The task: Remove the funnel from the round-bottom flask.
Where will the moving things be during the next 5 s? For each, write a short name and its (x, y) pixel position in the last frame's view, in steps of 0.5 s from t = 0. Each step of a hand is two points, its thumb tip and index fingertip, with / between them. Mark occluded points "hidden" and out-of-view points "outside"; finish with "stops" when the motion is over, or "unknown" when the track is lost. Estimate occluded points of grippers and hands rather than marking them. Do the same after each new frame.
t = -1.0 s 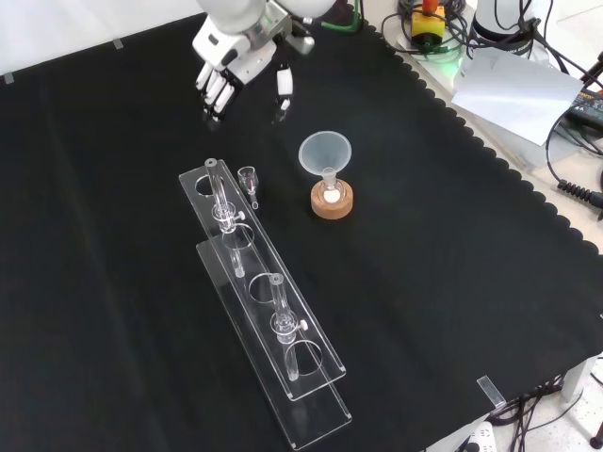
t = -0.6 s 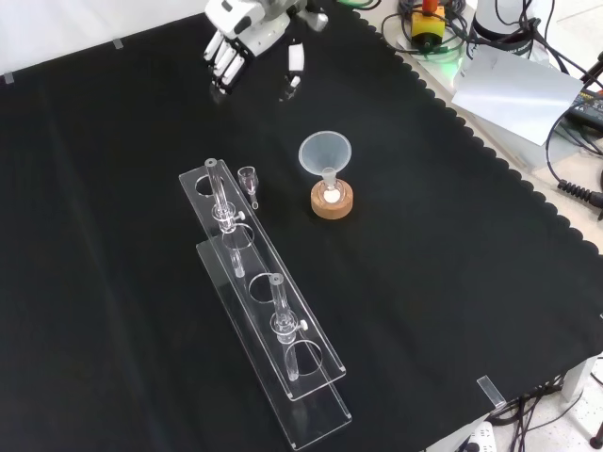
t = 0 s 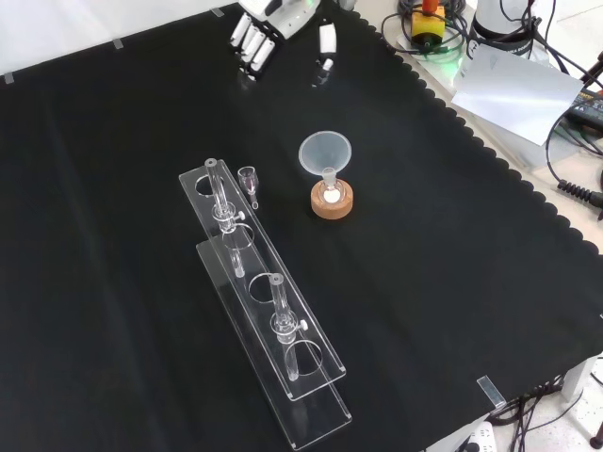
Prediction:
translucent plastic funnel: (326, 157) (326, 157) (326, 157) (326, 157) (326, 157) (326, 157) (327, 155) (329, 151) (330, 146) (331, 128) (332, 106)
white five-fingered robot hand: (318, 84)/(246, 87) (345, 95)/(265, 106) (355, 115)/(268, 133) (366, 137)/(281, 162) (372, 140)/(287, 168) (375, 146)/(291, 174) (373, 149)/(293, 176) (369, 147)/(299, 169) (366, 145)/(304, 162) (368, 128)/(304, 145) (370, 106)/(303, 124)

